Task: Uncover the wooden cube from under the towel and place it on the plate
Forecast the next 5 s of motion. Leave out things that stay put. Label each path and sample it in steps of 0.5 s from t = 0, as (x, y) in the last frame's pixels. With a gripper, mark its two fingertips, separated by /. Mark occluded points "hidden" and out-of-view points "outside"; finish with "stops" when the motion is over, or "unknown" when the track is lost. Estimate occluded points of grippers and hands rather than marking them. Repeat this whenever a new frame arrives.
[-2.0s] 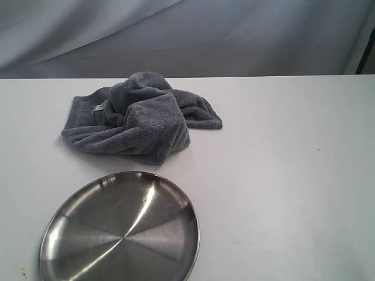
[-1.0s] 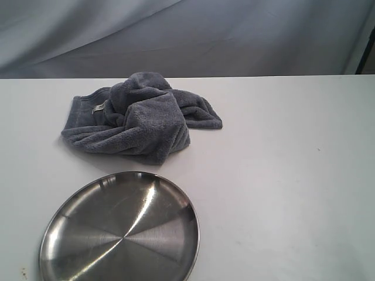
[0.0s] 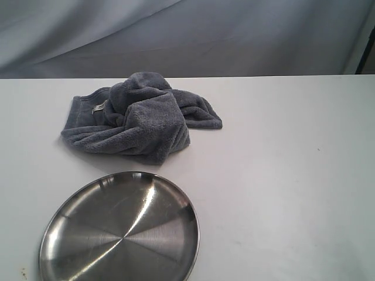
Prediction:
robot's left gripper: outside (28, 74)/(28, 74) (128, 155)/(128, 155) (165, 141)/(165, 141) (71, 70)/(71, 70) (99, 145)/(99, 145) (145, 116)/(145, 116) (67, 114)/(68, 114) (104, 139)/(114, 146) (104, 124)/(138, 145) (104, 123)/(138, 144)

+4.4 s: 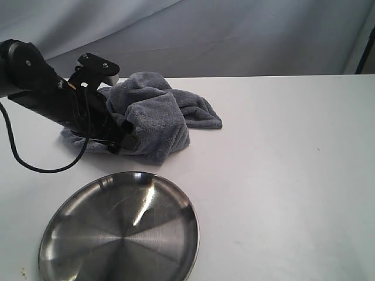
grey towel: (141, 119) (141, 119) (141, 119) (141, 119) (141, 119) (140, 122) (141, 131) (142, 135) (136, 123) (119, 109) (93, 92)
wooden cube: hidden hidden hidden hidden hidden hidden hidden hidden (138, 148) (129, 145) (103, 141)
robot's left gripper: (104, 126)/(138, 147) (104, 123)/(138, 144) (104, 122)/(138, 148) (113, 124)/(147, 147) (122, 127)/(153, 154) (144, 147)/(145, 149) (141, 111)/(143, 113) (139, 92)/(140, 93) (133, 71)/(134, 72) (62, 52)/(63, 53) (44, 18)/(46, 18)

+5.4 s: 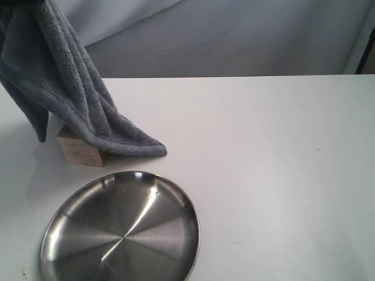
grey towel: (63, 78) (170, 70) (196, 97) (196, 124) (195, 139) stops
robot's left gripper: outside outside (190, 20)/(191, 21) (195, 82)/(196, 83) (194, 131)/(195, 131) (193, 135)/(195, 137) (178, 127)/(211, 149) (179, 124)/(214, 148) (179, 114)/(213, 142) (153, 123)/(174, 163) (137, 96)/(162, 139)

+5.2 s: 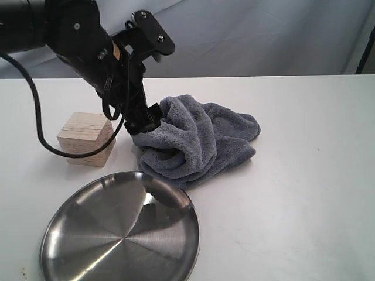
wooden cube: (87, 139) (87, 139) (87, 139) (87, 139) (87, 139) (87, 139) (87, 139) (87, 139) (87, 140) (81, 136) (69, 130)
robot's left gripper: (127, 82)/(155, 127) (52, 91)/(71, 102) (61, 98)/(62, 98) (73, 114)/(84, 118) (68, 114)/(89, 120) (56, 111)/(102, 125) (66, 117)/(109, 130) (74, 129)/(115, 141) (78, 128)/(112, 137) (70, 126)/(105, 136) (58, 104)/(99, 123)

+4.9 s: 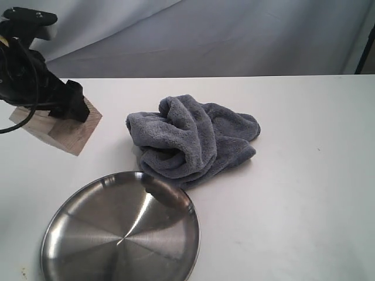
wooden cube: (58, 119) (114, 175) (109, 230) (114, 226) (116, 225) stops
robot's left gripper: (44, 102)/(86, 116) (109, 151)/(143, 185) (98, 201)/(129, 237) (108, 200)/(139, 233) (105, 197)/(142, 238) (92, 196)/(131, 240) (87, 122)/(136, 165) outside/(20, 43) outside outside outside

